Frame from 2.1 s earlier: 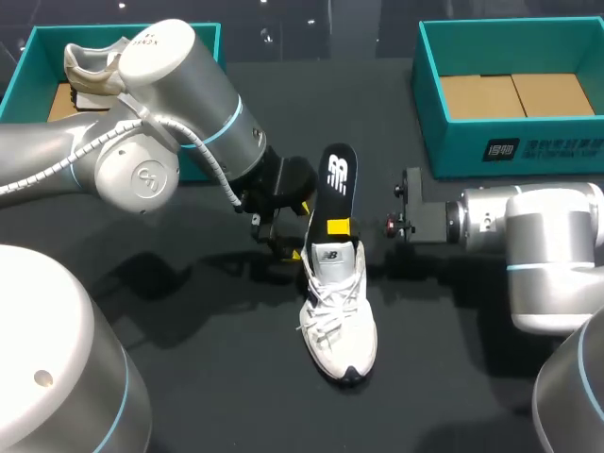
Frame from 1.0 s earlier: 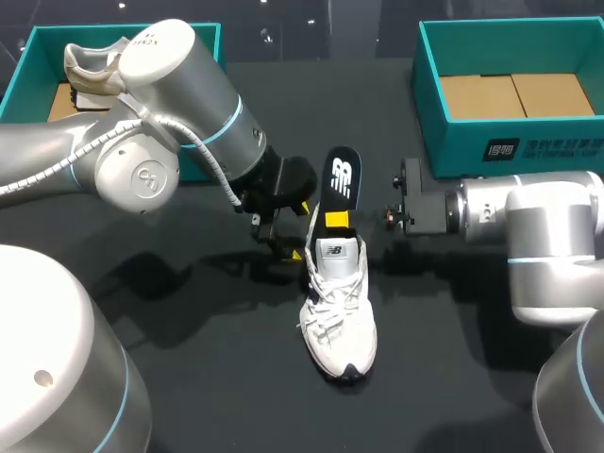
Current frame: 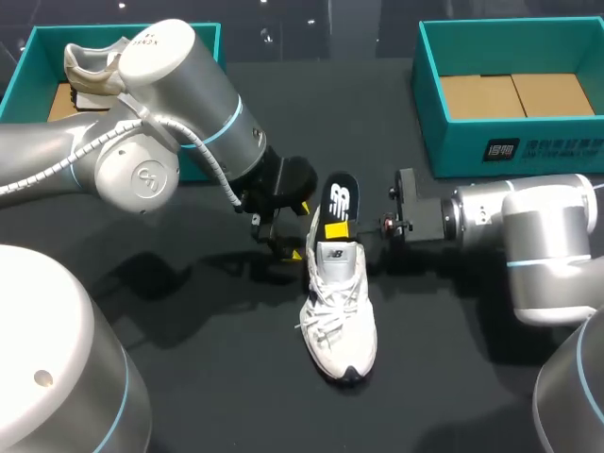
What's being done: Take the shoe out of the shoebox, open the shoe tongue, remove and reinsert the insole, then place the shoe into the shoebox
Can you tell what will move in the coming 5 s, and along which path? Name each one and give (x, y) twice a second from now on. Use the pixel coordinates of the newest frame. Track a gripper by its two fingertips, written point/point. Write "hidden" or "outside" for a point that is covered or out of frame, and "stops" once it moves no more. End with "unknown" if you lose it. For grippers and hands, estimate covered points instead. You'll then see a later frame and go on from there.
white sneaker with navy toe: (338, 292) (338, 291) (338, 291) (339, 291) (340, 290) (342, 289) stops
black insole with white logo: (337, 260) (335, 262) (336, 270) (337, 277) (339, 281) (340, 281) (342, 282) (342, 290) (343, 286) (345, 284) (342, 289)
robot's right gripper: (325, 235)/(325, 235) (319, 236)/(320, 236) (322, 214)/(322, 214) (323, 224)/(323, 224) (317, 241)/(317, 242) (318, 224)/(319, 226) (325, 218)/(325, 218) (318, 241)/(319, 241) (317, 222)/(319, 224) (328, 217)/(330, 218) (328, 229)/(328, 230)

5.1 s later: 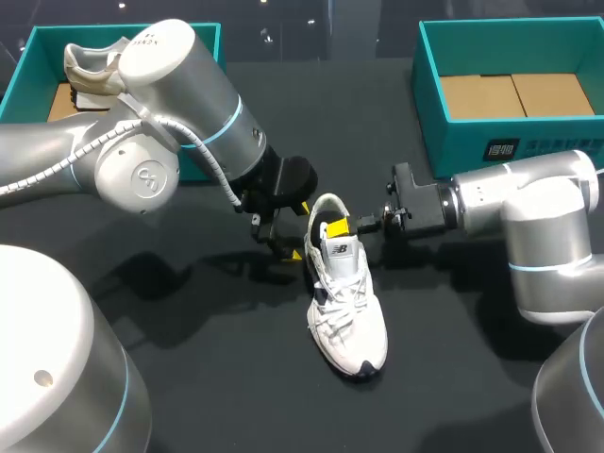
robot's left gripper: (302, 218)/(296, 259) (302, 218)/(296, 259) (302, 218)/(296, 259) (302, 218)/(296, 259) (302, 218)/(296, 259) (303, 217)/(297, 258) (293, 206)/(281, 247) (268, 192)/(251, 231) (240, 169)/(212, 204) (220, 148)/(183, 178) (218, 146)/(180, 176)
robot's right gripper: (326, 235)/(326, 236) (324, 238)/(325, 240) (324, 218)/(329, 220) (331, 216)/(336, 218) (330, 239)/(331, 240) (329, 226)/(337, 230) (340, 212)/(351, 217) (363, 204)/(374, 210) (380, 190)/(393, 198) (378, 177)/(379, 178) (369, 183)/(369, 183)

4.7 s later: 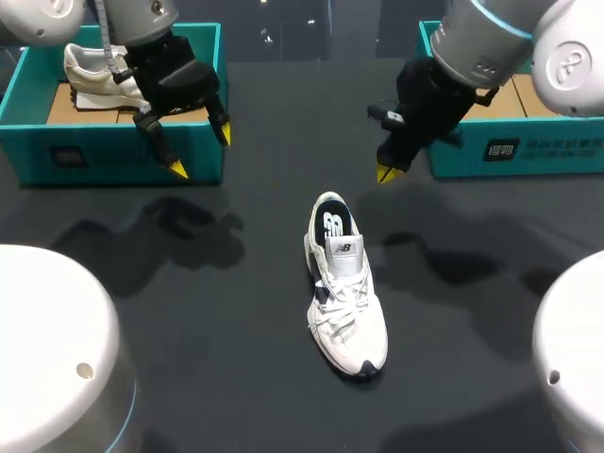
robot's left gripper: (221, 147)/(184, 177) (209, 141)/(171, 170) (197, 136)/(156, 163) stops
robot's right gripper: (376, 180)/(376, 180) (355, 198)/(355, 198) (342, 208)/(342, 208) (334, 216)/(334, 216) (324, 218)/(325, 218) (331, 226)/(331, 226) (329, 228)/(329, 228) (326, 218)/(326, 218) (328, 241)/(328, 241) (327, 231)/(327, 231) (324, 235)/(324, 235)

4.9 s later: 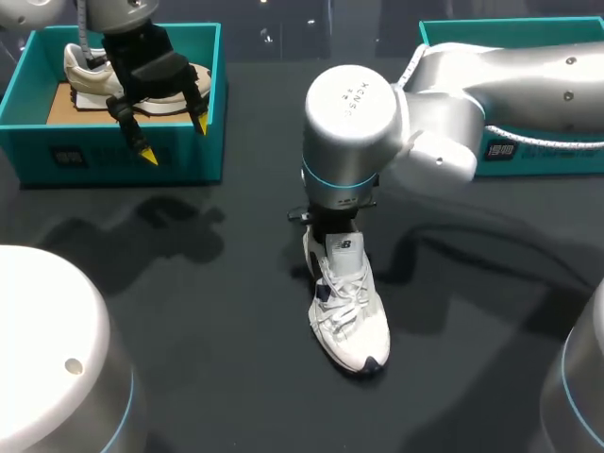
robot's right gripper: (325, 233)/(325, 233) (336, 250)/(336, 250) (347, 242)/(348, 242) (338, 251)/(340, 251) (318, 257)/(345, 251) (313, 259)/(363, 249) (316, 253)/(366, 244) (323, 251)/(368, 242) (325, 255)/(366, 246) (321, 258)/(365, 249) (328, 269)/(365, 262)

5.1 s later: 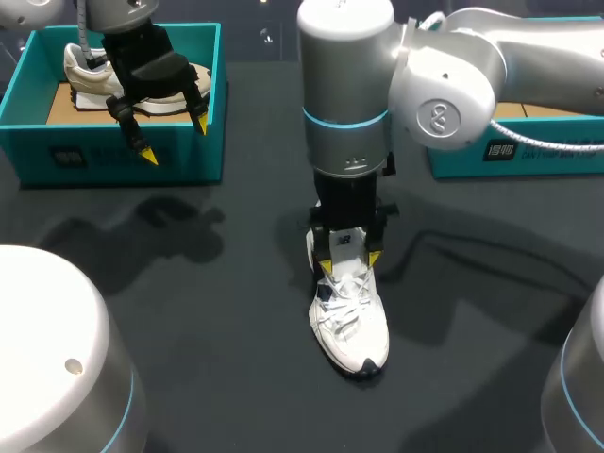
robot's right gripper: (330, 272)/(363, 266) (336, 290)/(361, 288) (340, 275)/(356, 272) (338, 260)/(350, 257) (339, 246)/(352, 243) (334, 244)/(347, 240) (328, 222)/(348, 208) (318, 228)/(339, 188) (324, 225)/(327, 179) (323, 216)/(325, 181) (327, 221)/(326, 190)

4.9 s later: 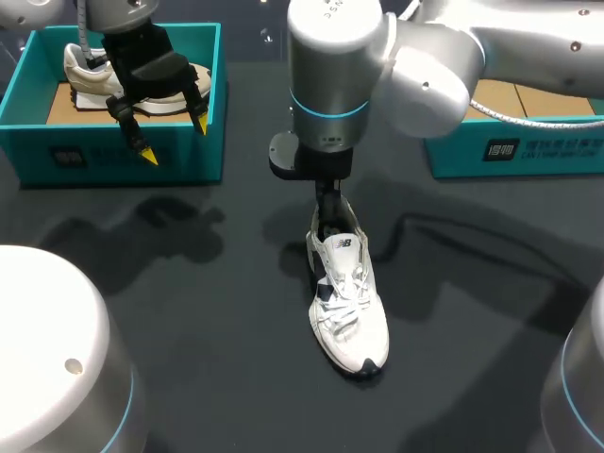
white sneaker with navy toe: (346, 285) (346, 284) (346, 283) (347, 285) (347, 285) (350, 282) (365, 253) (382, 222) (402, 191) (462, 108) (533, 72)
black insole with white logo: (345, 292) (345, 291) (346, 290) (346, 291) (346, 292) (349, 289) (363, 260) (379, 229) (399, 198) (458, 116) (528, 80)
robot's right gripper: (326, 221)/(325, 189) (330, 228)/(329, 199) (332, 226)/(330, 207) (331, 230)/(329, 206) (332, 230)/(328, 202) (330, 222)/(329, 216) (339, 196)/(338, 190) (357, 155)/(356, 148) (371, 129)/(370, 122) (430, 51)/(428, 45) (499, 23)/(497, 17)

